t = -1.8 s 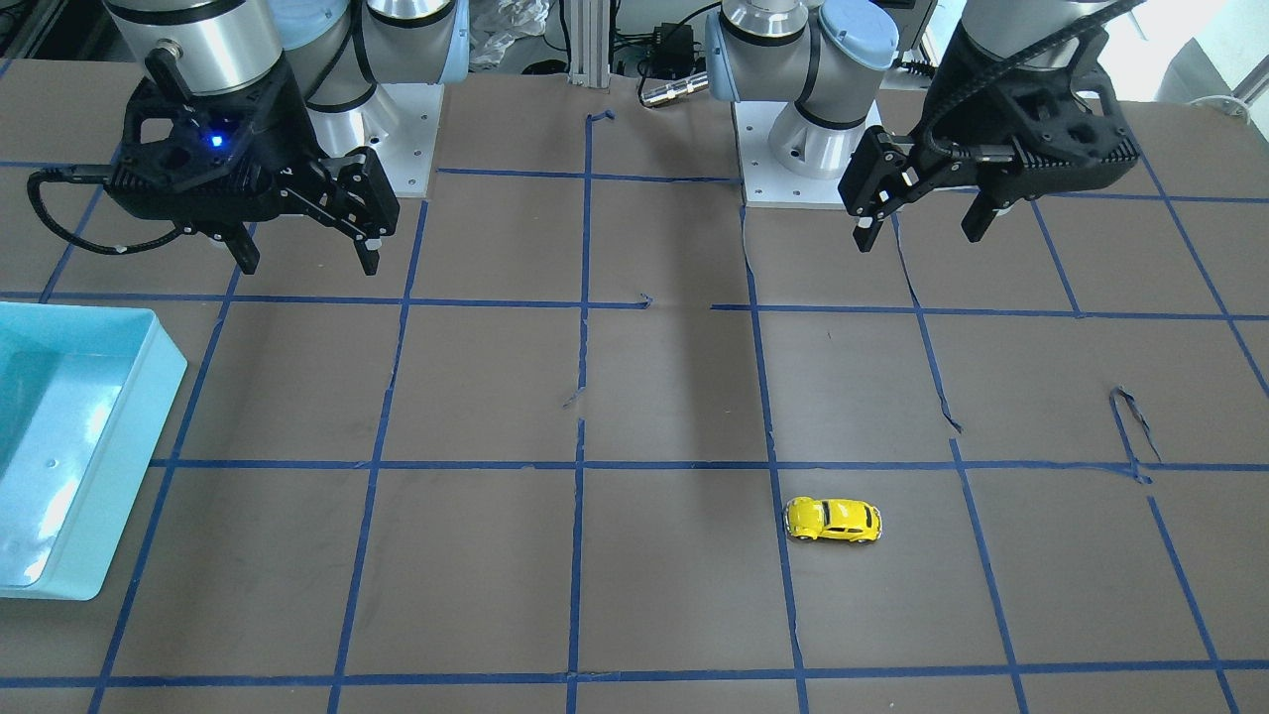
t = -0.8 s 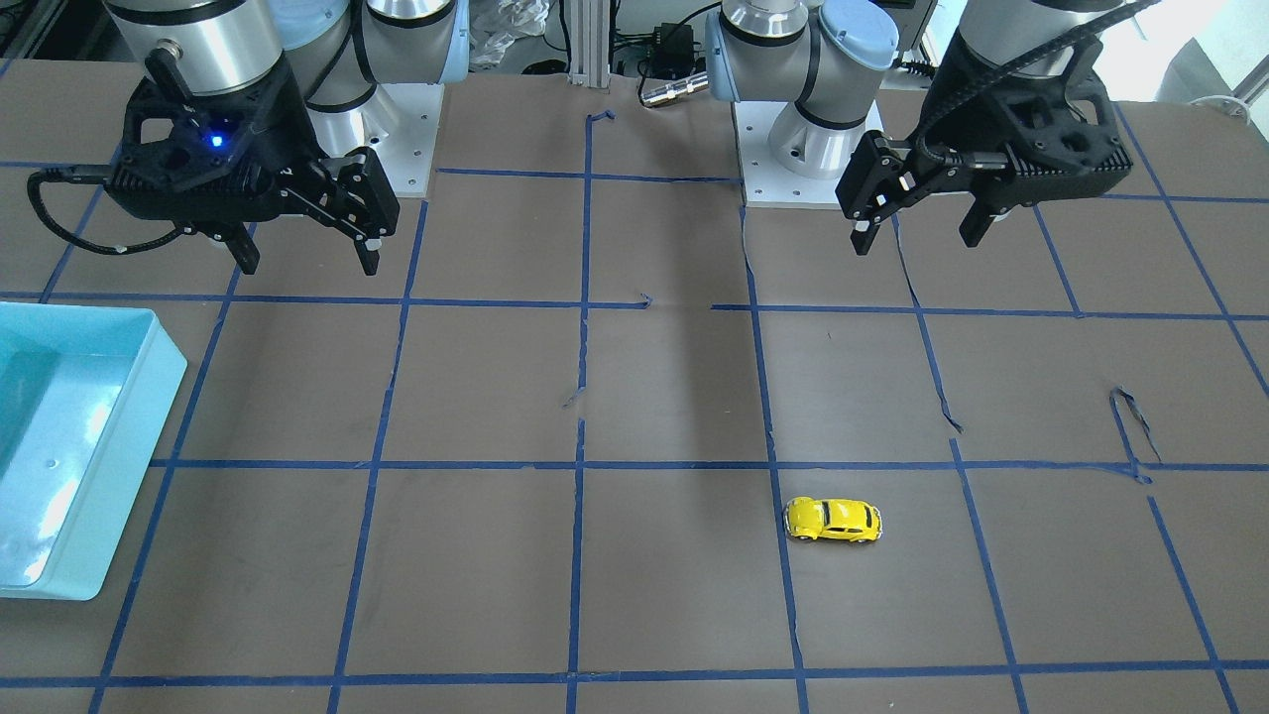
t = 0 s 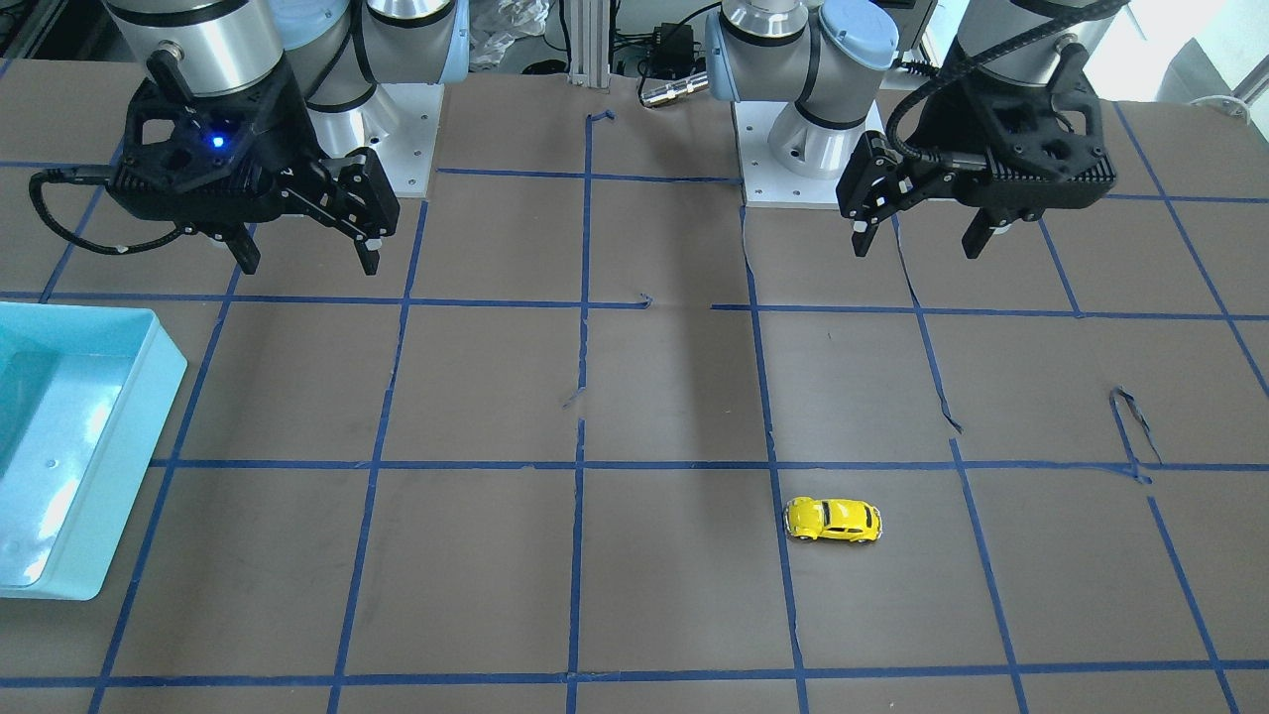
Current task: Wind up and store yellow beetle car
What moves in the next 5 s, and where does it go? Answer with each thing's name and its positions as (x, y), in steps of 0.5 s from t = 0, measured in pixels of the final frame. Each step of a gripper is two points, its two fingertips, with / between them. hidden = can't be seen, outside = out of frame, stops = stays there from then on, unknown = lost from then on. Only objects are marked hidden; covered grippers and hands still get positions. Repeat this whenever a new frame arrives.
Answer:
robot's left gripper: (963, 256)/(862, 253) (960, 258)/(859, 251) (953, 250)/(851, 243) (955, 255)/(852, 247) (918, 331)/(825, 304) (883, 424)/(810, 374) (881, 490)/(830, 423) (867, 531)/(842, 459) (851, 535)/(835, 464) (845, 549)/(828, 479) (857, 552)/(838, 484)

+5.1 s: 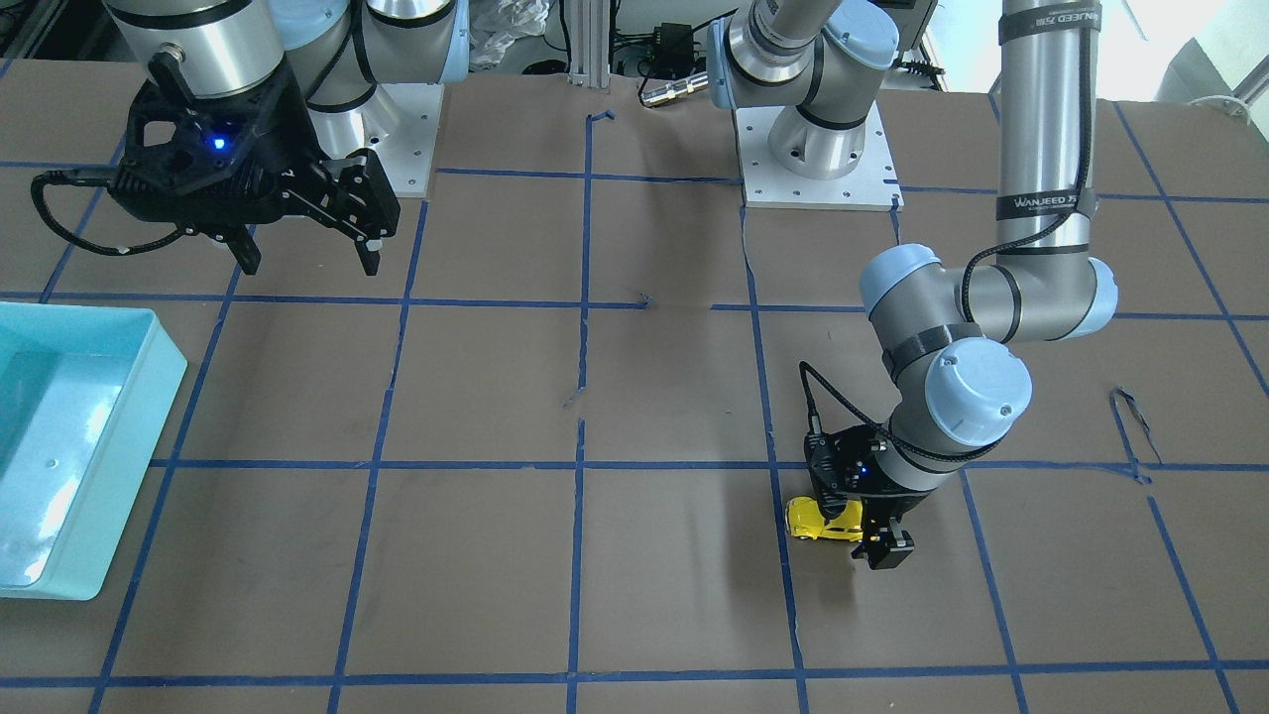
yellow beetle toy car: (833, 520) (833, 520) (833, 520) (836, 520) (839, 521) (846, 522) (866, 522) (878, 522) (893, 521) (925, 519) (957, 516)
robot's left gripper: (855, 552)/(837, 485) (849, 551)/(829, 484) (842, 548)/(825, 489) (838, 545)/(823, 493) (837, 537)/(828, 503) (843, 536)/(834, 503) (870, 539)/(860, 506) (879, 539)/(869, 505) (899, 540)/(889, 506) (934, 538)/(923, 505) (964, 534)/(952, 501)

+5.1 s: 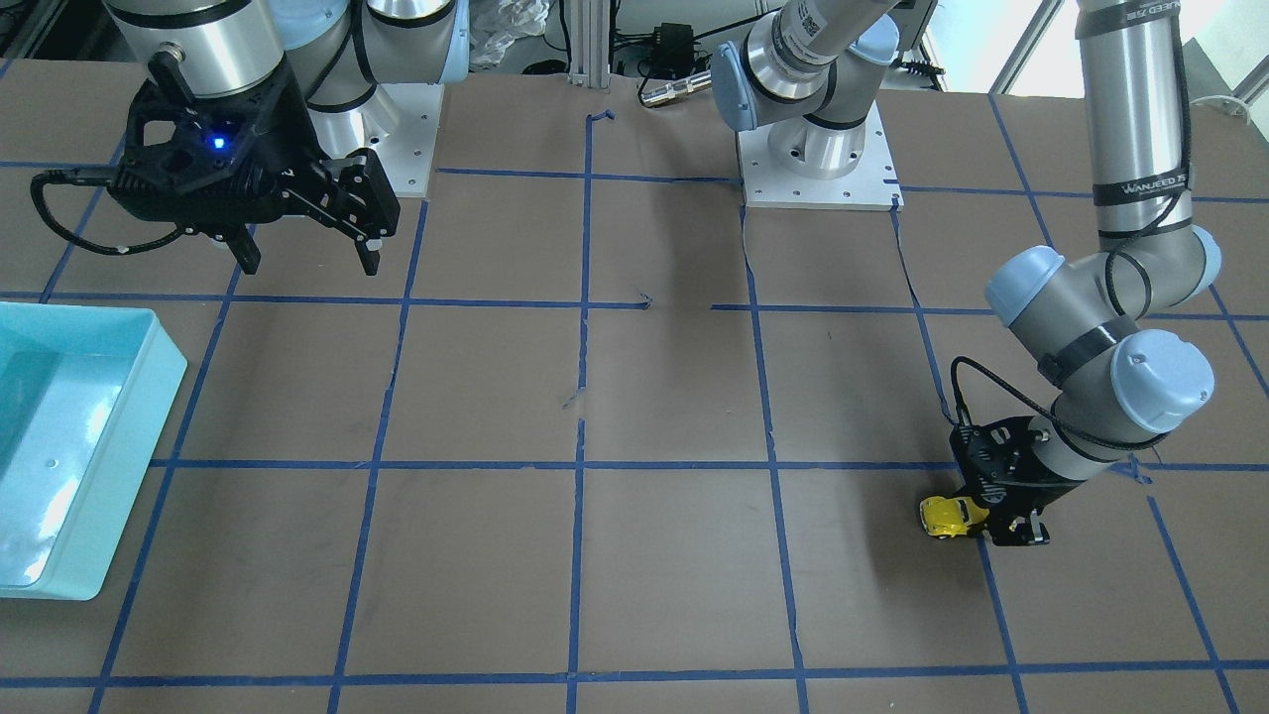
yellow beetle toy car: (966, 516) (964, 516) (962, 516) (962, 516) (962, 516) (962, 516) (962, 516) (960, 516) (888, 519) (691, 528) (472, 539)
robot's left gripper: (968, 533)/(956, 500) (972, 532)/(958, 496) (971, 531)/(958, 497) (967, 531)/(955, 499) (971, 536)/(954, 491) (991, 540)/(964, 473) (1041, 515)/(1006, 451) (1019, 512)/(987, 449) (984, 514)/(954, 450) (974, 520)/(945, 454) (976, 518)/(943, 451)

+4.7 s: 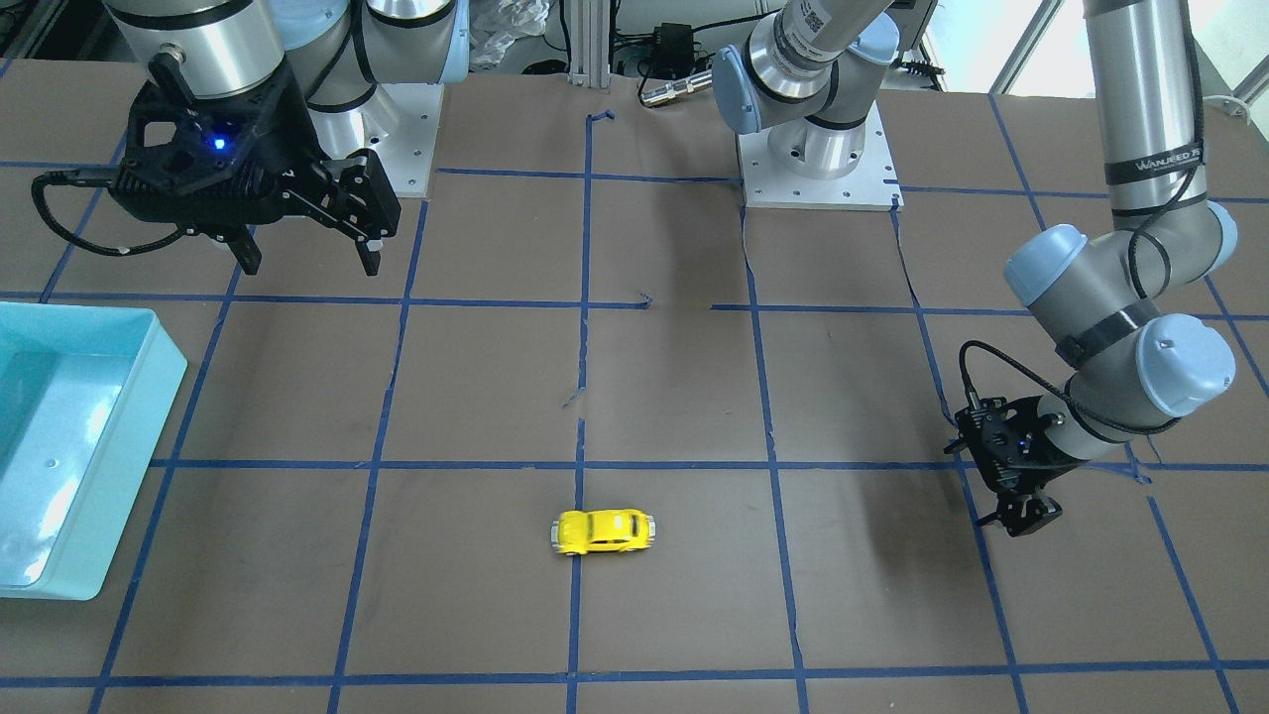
yellow beetle toy car: (603, 532) (367, 545) (205, 554) (188, 555) (171, 557) stops
robot's left gripper: (976, 520)/(946, 454) (967, 512)/(931, 444) (931, 484)/(883, 417) (934, 422)/(865, 363) (977, 342)/(886, 307) (947, 295)/(848, 280) (920, 288)/(822, 278) (905, 286)/(807, 275) stops
robot's right gripper: (369, 264)/(259, 261) (369, 265)/(259, 261) (369, 265)/(259, 261) (361, 273)/(251, 270) (293, 303)/(180, 325) (209, 333)/(123, 399) (159, 402)/(110, 484) (151, 451)/(112, 529) (150, 478)/(124, 555) (158, 498)/(136, 574) (172, 505)/(152, 576)

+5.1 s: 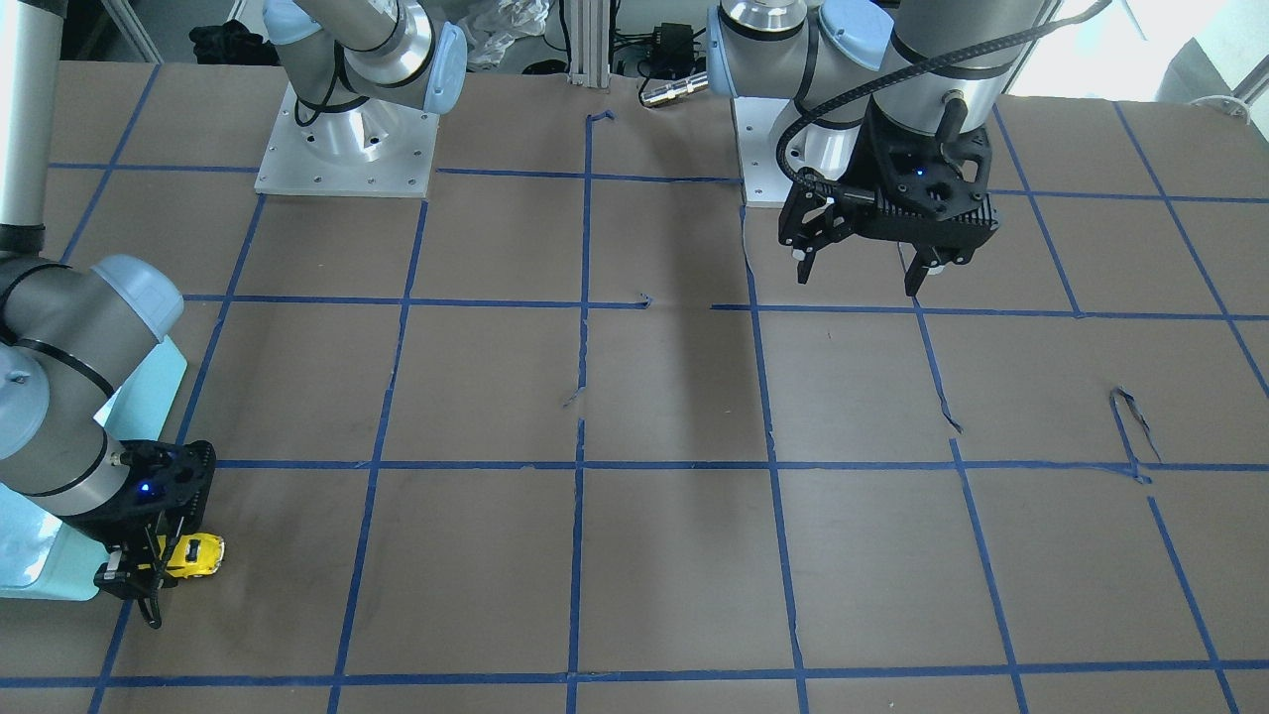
yellow beetle toy car: (169, 557) (167, 554) (159, 542) (147, 525) (92, 490) (34, 454) (10, 435) (30, 438) (49, 440) stops
robot's right gripper: (174, 507)/(155, 574) (173, 525)/(163, 561) (170, 519)/(156, 556) (141, 491)/(125, 531) (44, 454)/(19, 494) outside (9, 403)/outside (36, 396)/(17, 429) (41, 383)/(8, 437) (9, 357)/outside outside

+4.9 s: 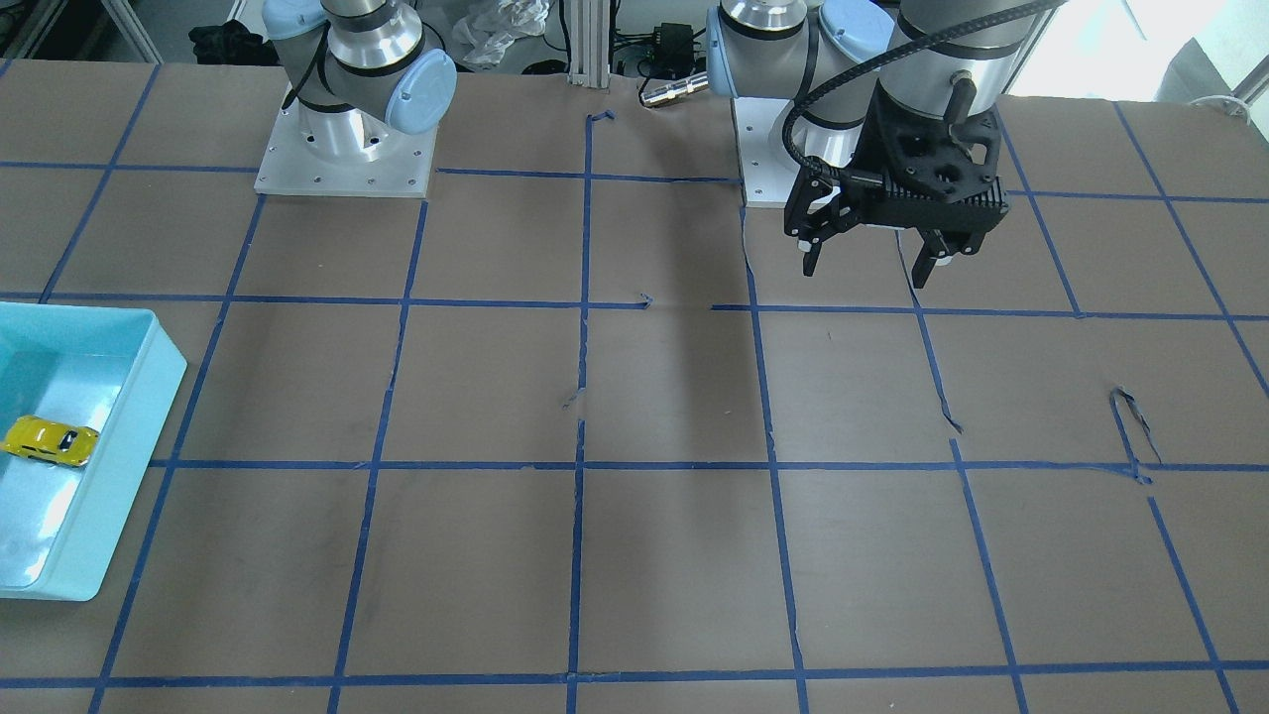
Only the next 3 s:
robot's right gripper: outside (43, 214)/outside (219, 202)/(126, 264) (373, 222)/(271, 256) (378, 249)/(268, 255) (370, 251)/(258, 252) (371, 246)/(257, 248)

